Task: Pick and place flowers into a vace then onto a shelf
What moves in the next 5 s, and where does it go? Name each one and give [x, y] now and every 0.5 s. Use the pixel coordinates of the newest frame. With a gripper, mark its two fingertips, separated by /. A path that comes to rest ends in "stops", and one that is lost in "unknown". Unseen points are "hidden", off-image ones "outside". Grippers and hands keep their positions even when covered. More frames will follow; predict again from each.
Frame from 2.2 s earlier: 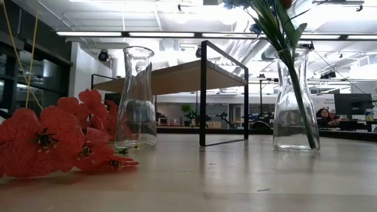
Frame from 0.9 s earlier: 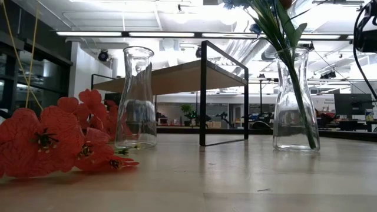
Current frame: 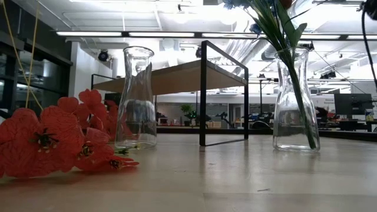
purple flower bunch with grassy leaves: hidden hidden hidden [300, 17] [298, 21] [300, 23] [297, 26] [301, 30] [306, 34] [305, 38] [303, 42]
robot's right gripper: outside outside outside outside outside outside outside/[291, 5] [291, 0]/[291, 12] [325, 1]/[314, 22] outside/[341, 28] outside

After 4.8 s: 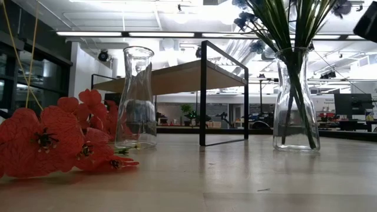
robot's left gripper: outside outside outside outside outside outside [66, 5]/outside [37, 4]/outside [21, 6]/outside outside outside/[64, 12]
robot's right gripper: outside/[374, 35] outside outside outside outside outside outside outside outside outside outside

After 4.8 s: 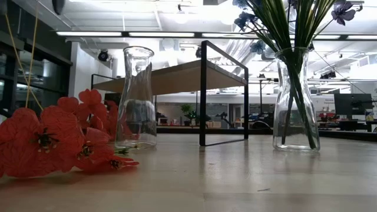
robot's left gripper: outside/[62, 4] outside/[53, 22] outside/[49, 33] outside/[25, 72] outside/[20, 98] outside/[29, 106] outside/[29, 116] outside/[30, 132] outside/[15, 135] outside/[18, 134] outside/[4, 135]

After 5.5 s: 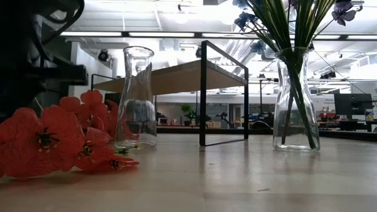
single red rosebud on a long stem: hidden [48, 37] [76, 22] [104, 8] hidden [140, 5] [156, 16] [153, 15] [153, 18] [151, 25] [149, 29]
robot's left gripper: [6, 122]/[12, 122] [25, 57]/[30, 57] [77, 11]/[81, 10] outside outside outside outside outside outside outside outside

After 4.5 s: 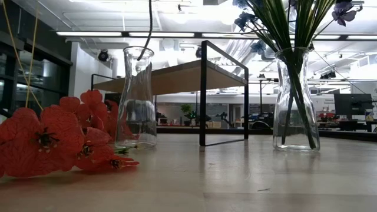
single red rosebud on a long stem: [151, 25] [149, 29] [148, 32] [145, 32] [145, 38] [144, 53] [138, 60] stops
robot's left gripper: outside outside outside [159, 1]/outside [157, 7]/[165, 1] [148, 14]/[165, 2] [140, 18]/outside outside outside outside [13, 50]/[38, 52]

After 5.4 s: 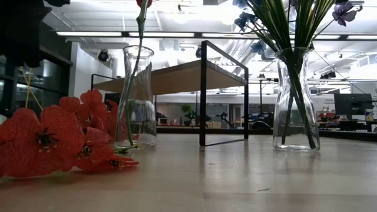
red poppy bunch: [97, 122] [97, 122] [97, 122] [97, 122] [97, 122] [97, 122] [97, 122] [97, 122] [97, 122] [93, 123] [89, 119]
robot's left gripper: [20, 56]/[40, 57] [37, 42]/[59, 41] [30, 68]/[50, 52] [33, 92]/[53, 78] [45, 113]/[57, 107] [34, 141]/[46, 137] [41, 137]/[54, 130] [41, 136]/[56, 131] [38, 137]/[55, 131] [33, 136]/[43, 135] [36, 132]/[38, 131]

